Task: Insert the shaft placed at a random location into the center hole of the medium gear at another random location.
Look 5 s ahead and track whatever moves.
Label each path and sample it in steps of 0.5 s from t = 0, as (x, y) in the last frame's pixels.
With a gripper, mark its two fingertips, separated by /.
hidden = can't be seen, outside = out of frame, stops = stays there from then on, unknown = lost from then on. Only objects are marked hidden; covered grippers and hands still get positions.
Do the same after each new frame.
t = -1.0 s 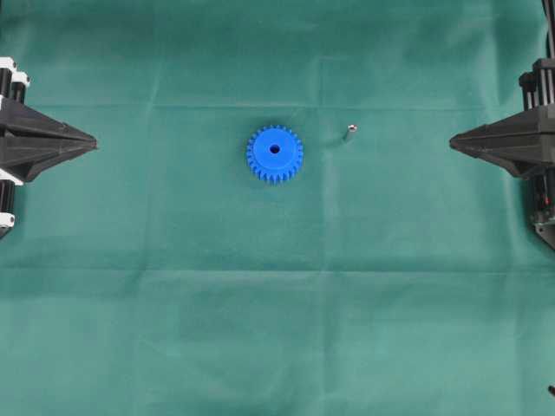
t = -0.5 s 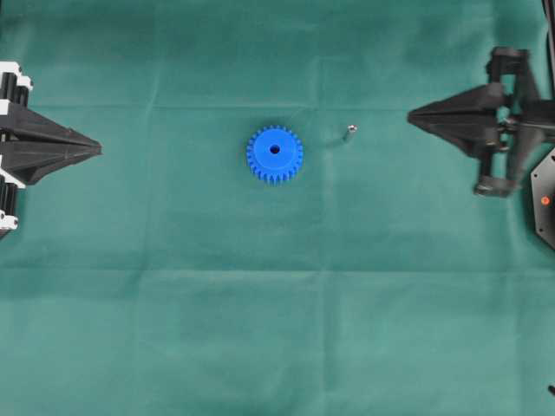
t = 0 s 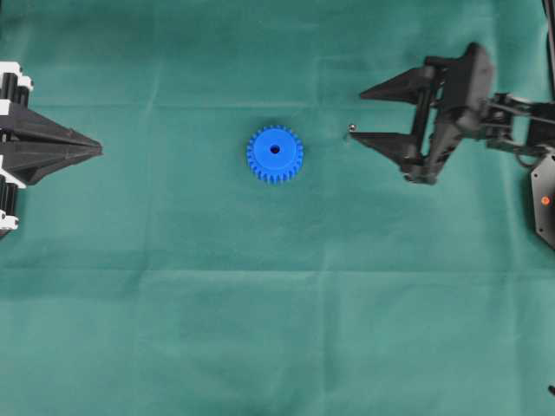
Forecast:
small metal shaft: (350, 133) (350, 133) (350, 133) (353, 127) (344, 121) (311, 125) (279, 128) (272, 131) (273, 136) (268, 136) (275, 135)
robot's right gripper: (348, 137)/(358, 90) (339, 143)/(350, 102) (343, 132)/(346, 120) (345, 132)/(347, 125) (356, 113)/(357, 105) (337, 117)/(338, 109) (269, 127)/(271, 119) (261, 128)/(263, 120) (263, 136)/(265, 129) (260, 137)/(261, 130) (268, 136)/(269, 129)

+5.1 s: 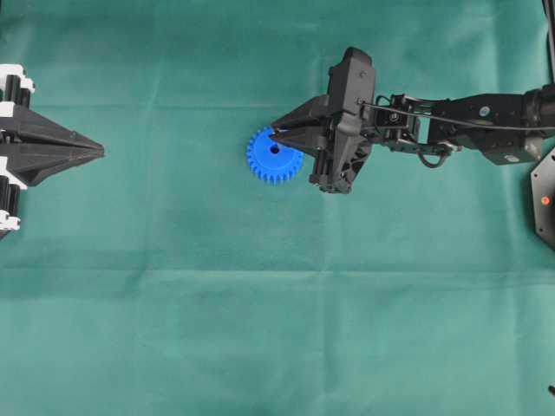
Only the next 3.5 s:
small metal shaft: (277, 135) (276, 136) (271, 141) (270, 139) (270, 135) (271, 139) (273, 146) (273, 148)
robot's right gripper: (268, 134)/(269, 127) (267, 135)/(268, 127) (261, 141)/(263, 134) (260, 138)/(262, 130) (259, 134)/(261, 126) (261, 138)/(262, 131) (263, 146)/(265, 139) (265, 148)/(266, 141)

